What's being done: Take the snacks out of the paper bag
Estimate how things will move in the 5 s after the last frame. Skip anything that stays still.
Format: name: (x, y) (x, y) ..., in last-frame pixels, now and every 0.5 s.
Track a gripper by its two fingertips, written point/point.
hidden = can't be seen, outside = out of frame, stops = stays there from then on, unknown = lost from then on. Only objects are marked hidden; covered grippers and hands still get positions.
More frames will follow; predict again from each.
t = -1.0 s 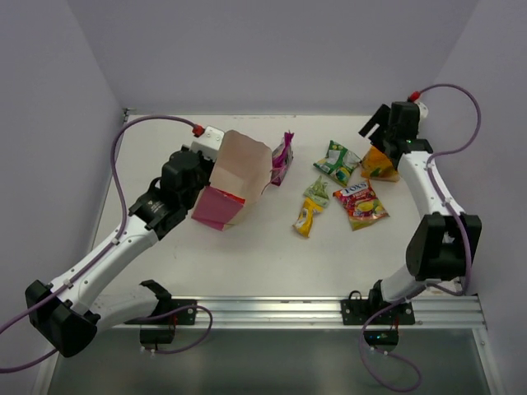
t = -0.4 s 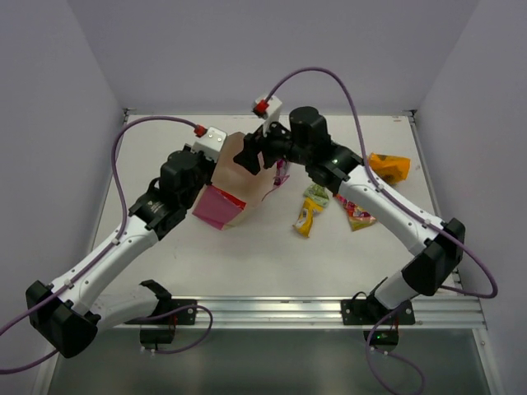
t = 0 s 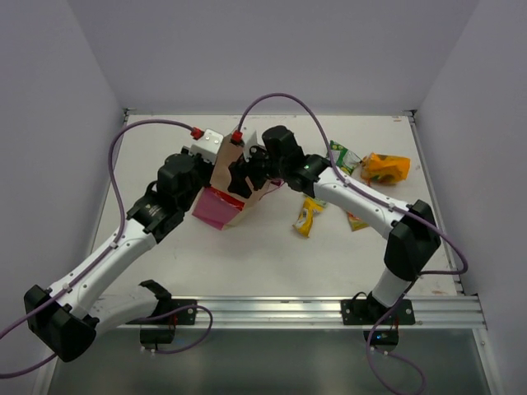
pink and tan paper bag: (232, 181) (231, 182) (231, 182) (232, 182) (232, 182) (232, 182) (230, 185) (229, 180) (225, 172) (209, 171) (197, 173)
large red snack packet: (225, 202) (224, 202) (223, 202) (223, 202) (224, 201) (227, 194) (232, 182) (233, 161) (229, 118) (233, 111) (263, 138)
robot's left gripper: (207, 156)/(207, 156) (208, 157)/(208, 157) (211, 158)/(211, 158) (209, 158)/(209, 158) (209, 158)/(209, 158) (209, 158)/(209, 158) (204, 157)/(204, 157) (198, 157)/(198, 157) (184, 154)/(184, 154) (187, 157)/(187, 157) (168, 158)/(168, 158)
robot's right gripper: (229, 190)/(240, 174) (225, 206)/(239, 189) (221, 212)/(230, 202) (227, 217)/(243, 200) (230, 218)/(240, 208) (233, 211)/(234, 210) (233, 181)/(233, 181) (239, 158)/(239, 158) (248, 104)/(248, 104) (243, 102)/(243, 102) (283, 127)/(283, 127)

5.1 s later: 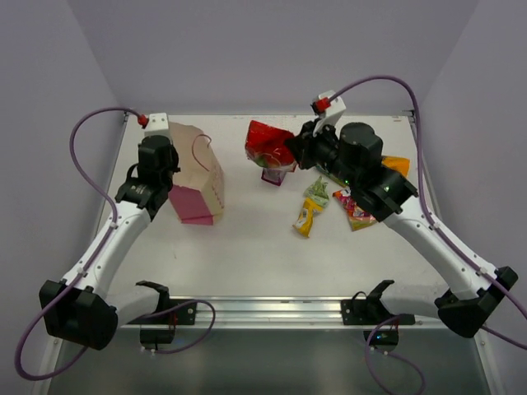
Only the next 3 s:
pink and tan paper bag: (194, 174) (190, 162) (188, 149) stops
large red snack packet: (271, 146) (257, 212) (243, 222) (238, 232) stops
robot's left gripper: (163, 155)/(163, 155) (155, 143)/(155, 143) (151, 130)/(156, 129) (126, 116)/(159, 110) (90, 128)/(133, 124) (74, 167)/(117, 157) (83, 169)/(125, 160)
robot's right gripper: (285, 141)/(285, 141) (260, 208)/(263, 207) (255, 186)/(279, 172) (302, 157)/(335, 148) (402, 156)/(443, 156) (439, 184)/(480, 187) (435, 184)/(475, 187)

